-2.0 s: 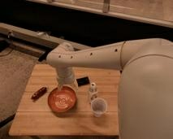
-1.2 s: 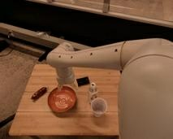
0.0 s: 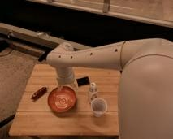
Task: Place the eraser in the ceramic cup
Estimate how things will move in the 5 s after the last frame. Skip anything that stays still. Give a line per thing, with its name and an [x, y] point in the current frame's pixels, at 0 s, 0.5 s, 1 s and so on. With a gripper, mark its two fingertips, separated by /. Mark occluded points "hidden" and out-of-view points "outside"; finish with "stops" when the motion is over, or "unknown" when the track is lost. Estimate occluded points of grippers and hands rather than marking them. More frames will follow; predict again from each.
robot's right gripper: [61, 91]/[78, 89] [61, 91]/[78, 89] [63, 88]/[79, 87] [68, 80]/[83, 79] [70, 80]/[84, 80] [72, 81]/[85, 82] [73, 81]/[86, 81] [76, 78]/[87, 80] [76, 80]/[87, 82] [76, 83]/[88, 86] [77, 85]/[89, 89]

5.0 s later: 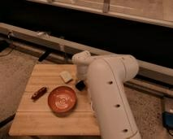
black eraser: [82, 84] [82, 84] [81, 84] [80, 79] [78, 73] [76, 66] [78, 72] [80, 78] [85, 84] [89, 89] [93, 93]
robot's right gripper: [77, 85]/[89, 89] [79, 86]/[88, 89] [83, 87]/[84, 87] [83, 87]/[84, 87] [80, 78]/[81, 78] [78, 68]/[79, 68] [76, 72]/[78, 72] [81, 77]/[82, 77] [87, 84]/[89, 84] [91, 89]/[93, 89] [94, 91]/[95, 92]

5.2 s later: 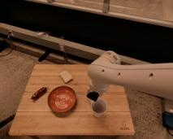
black eraser: [94, 94] [95, 95] [96, 97] [97, 99] [99, 102] [99, 102] [98, 101] [98, 100] [100, 101] hidden hidden
robot's right gripper: [97, 94]/[98, 94] [97, 94]/[99, 94] [98, 95]/[99, 95] [100, 98]/[101, 99] [101, 101]/[103, 102] [101, 102]/[103, 103] [100, 100]/[102, 101] [97, 98]/[106, 101] [91, 96]/[112, 102] [94, 96]/[115, 102] [96, 97]/[117, 103]

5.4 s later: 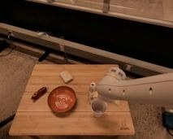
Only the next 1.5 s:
robot's right gripper: [96, 97]/[117, 103] [97, 97]/[117, 103] [99, 93]/[118, 99] [101, 91]/[119, 96]

